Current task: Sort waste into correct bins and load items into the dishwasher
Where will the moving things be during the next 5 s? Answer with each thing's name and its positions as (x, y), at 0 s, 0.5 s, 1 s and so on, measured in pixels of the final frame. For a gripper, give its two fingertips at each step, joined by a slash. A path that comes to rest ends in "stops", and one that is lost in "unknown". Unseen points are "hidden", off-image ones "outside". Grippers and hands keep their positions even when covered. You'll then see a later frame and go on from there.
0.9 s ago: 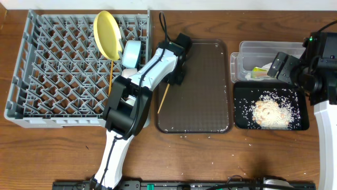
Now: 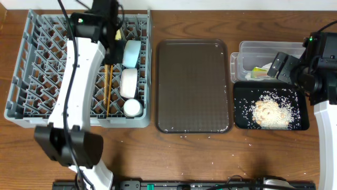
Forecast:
wooden chopstick: (106, 74) (111, 80) (115, 85) (118, 88) stops
robot's left gripper: (105, 60)/(106, 60) (100, 63)/(110, 65) (91, 72)/(116, 75) (93, 74)/(119, 75) (72, 51)/(104, 46) (62, 100)/(91, 90) (68, 111)/(95, 101) (68, 114)/(94, 105) (70, 114)/(96, 105) (74, 114)/(99, 105) (75, 115)/(100, 106)

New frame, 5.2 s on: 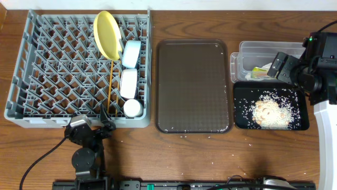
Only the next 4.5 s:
robot's right gripper: (274, 64)/(305, 77) (274, 64)/(305, 77) (274, 61)/(305, 72) (259, 83)/(291, 84) (243, 105)/(272, 102) (240, 109)/(269, 105) stops

